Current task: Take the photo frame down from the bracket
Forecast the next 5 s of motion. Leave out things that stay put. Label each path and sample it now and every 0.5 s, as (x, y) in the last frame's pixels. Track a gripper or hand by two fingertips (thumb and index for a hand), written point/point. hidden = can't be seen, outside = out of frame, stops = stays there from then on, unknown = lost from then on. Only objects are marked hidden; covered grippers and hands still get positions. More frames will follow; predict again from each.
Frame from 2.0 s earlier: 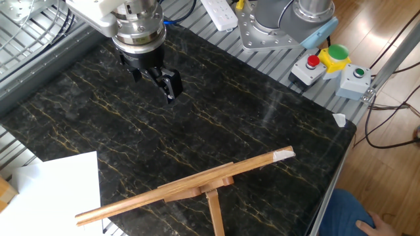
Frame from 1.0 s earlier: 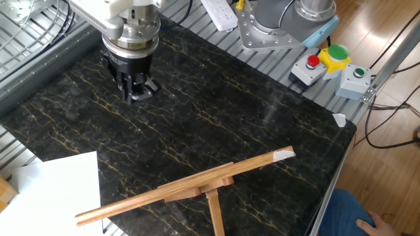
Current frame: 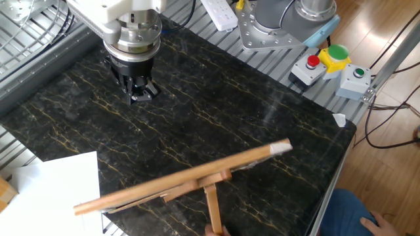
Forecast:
wooden photo frame: (184, 180) (186, 184) (187, 187) (187, 188) (187, 185) (184, 170) (183, 157) (182, 153) stops
wooden easel stand: (204, 195) (205, 197) (206, 199) (206, 199) (205, 196) (203, 185) (200, 173) (199, 169) stops
black robot gripper: (131, 104)/(128, 101) (132, 104)/(129, 101) (133, 104)/(130, 101) (132, 104)/(129, 101) (130, 105)/(128, 102) (127, 108)/(124, 104) (137, 103)/(134, 99) (146, 101)/(143, 97) (143, 111)/(140, 108) (141, 113)/(138, 109) (146, 110)/(143, 107)
hand on the left: (224, 227)/(209, 226) outside outside (261, 202)/(229, 203) (231, 178)/(201, 188) (231, 172)/(198, 174) (227, 166)/(195, 163) (225, 165)/(193, 161) stops

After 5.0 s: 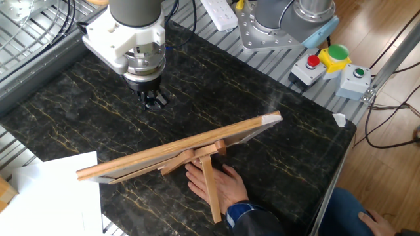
wooden photo frame: (182, 152) (182, 152) (182, 152) (182, 152) (182, 152) (182, 152) (181, 149) (178, 141) (182, 151) stops
black robot gripper: (146, 110)/(143, 107) (150, 104)/(147, 101) (150, 103)/(148, 100) (142, 111)/(139, 108) (135, 116)/(133, 113) (139, 105)/(136, 102) (154, 86)/(151, 83) (146, 96)/(142, 93) (135, 104)/(131, 101) (137, 96)/(134, 93) (157, 79)/(154, 76)
hand on the left: (224, 165)/(194, 161) (224, 165)/(194, 161) (224, 165)/(194, 161) (224, 165)/(194, 161) (224, 165)/(194, 161) (224, 165)/(194, 161) (224, 165)/(192, 159) (221, 166)/(193, 158) (228, 168)/(196, 161) (222, 159)/(190, 162) (212, 152)/(178, 165)
hand on the right: (359, 214)/(367, 209) (359, 214)/(367, 209) (359, 214)/(367, 209) (359, 213)/(367, 209) (359, 213)/(367, 209) (359, 213)/(367, 209) (358, 214)/(367, 209) (320, 161)/(306, 140) (233, 156)/(238, 144) (227, 152)/(236, 142) (227, 153)/(236, 142)

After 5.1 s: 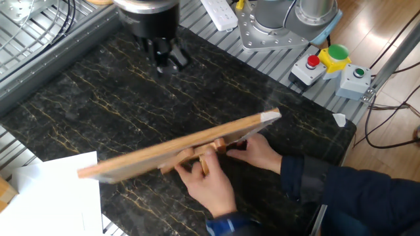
wooden photo frame: (182, 150) (163, 106) (138, 51) (139, 37) stops
wooden easel stand: (198, 165) (184, 123) (161, 68) (161, 62) (161, 62) (161, 62) (161, 62) (161, 62) (161, 62) (161, 62) (157, 63)
black robot gripper: (161, 76)/(157, 73) (171, 88)/(166, 85) (170, 92)/(165, 89) (155, 81)/(133, 64) (146, 63)/(118, 56) (150, 59)/(135, 55) (150, 52)/(146, 51) (136, 35)/(132, 34) (127, 26)/(123, 25) (126, 25)/(123, 23) (130, 27)/(129, 24)
hand on the left: (209, 150)/(176, 166) (184, 107)/(161, 124) (161, 66)/(140, 55) (161, 68)/(140, 54) (193, 133)/(179, 137) (218, 148)/(206, 148) (238, 159)/(228, 157) stops
hand on the right: (227, 153)/(236, 142) (247, 129)/(243, 119) (233, 138)/(229, 130) (231, 142)/(226, 134) (231, 144)/(226, 138) (231, 145)/(225, 140) (230, 146)/(225, 142) (230, 146)/(225, 143) (229, 142)/(224, 136) (222, 123)/(220, 103) (156, 99)/(153, 84)

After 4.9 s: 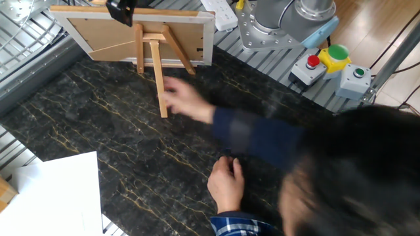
wooden photo frame: (139, 37) (132, 39) stops
wooden easel stand: (161, 62) (142, 68) stops
black robot gripper: (130, 26)/(128, 24) (132, 31)/(134, 27) (133, 39)/(136, 31) (135, 40)/(138, 32) (133, 39)/(137, 31) (130, 30)/(133, 25) (125, 28)/(128, 24) (119, 29)/(123, 24) (118, 31)/(124, 22) (120, 36)/(134, 20) (125, 36)/(134, 22)
hand on the right: (164, 97)/(161, 80) (121, 105)/(121, 98) (131, 117)/(131, 103) (199, 146)/(193, 142) (249, 154)/(244, 152) stops

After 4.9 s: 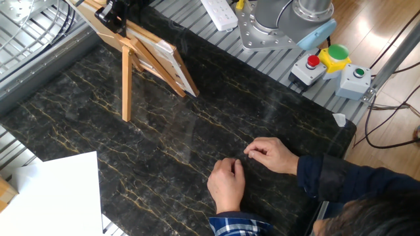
wooden photo frame: (131, 41) (131, 40) (134, 36) (149, 27) (159, 23) (162, 20) (177, 22) (197, 33) (215, 53) (236, 81) (236, 91)
black robot gripper: (124, 37)/(135, 21) (127, 33)/(130, 26) (128, 26)/(132, 20) (135, 11)/(138, 6) outside outside outside outside (215, 20)/(209, 16) (230, 46)/(224, 41) (234, 58)/(229, 53)
hand on the left: (238, 160)/(230, 159) (238, 160)/(230, 159) (238, 160)/(230, 159) (238, 160)/(230, 159) (238, 160)/(230, 159) (238, 160)/(230, 159) (238, 160)/(230, 159) (238, 160)/(230, 159) (241, 162)/(233, 161) (255, 169)/(245, 168) outside
hand on the right: (249, 153)/(244, 151) (249, 153)/(244, 151) (249, 153)/(244, 151) (249, 153)/(244, 151) (249, 153)/(244, 151) (249, 153)/(244, 151) (249, 153)/(244, 151) (249, 153)/(244, 151) (256, 150)/(251, 146) (293, 168)/(288, 164) (298, 166)/(293, 166)

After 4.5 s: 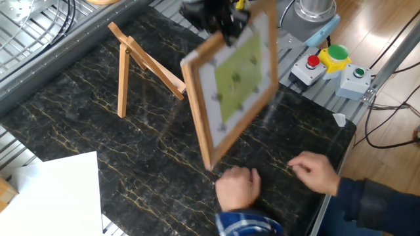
wooden photo frame: (236, 81) (236, 91) (237, 102) (242, 100) (239, 85) (229, 79) (227, 82) (230, 85) (233, 88) (239, 92) (244, 96)
black robot gripper: (230, 46)/(224, 41) (234, 58)/(229, 53) (238, 71)/(233, 65) (245, 71)/(240, 65) (241, 58)/(237, 53) (234, 55)/(229, 49) (233, 60)/(228, 55) (234, 64)/(230, 58) (237, 66)/(232, 61) (241, 69)/(236, 64) (245, 73)/(241, 68)
hand on the right: (293, 168)/(288, 164) (298, 166)/(293, 166) (302, 164)/(299, 168) stops

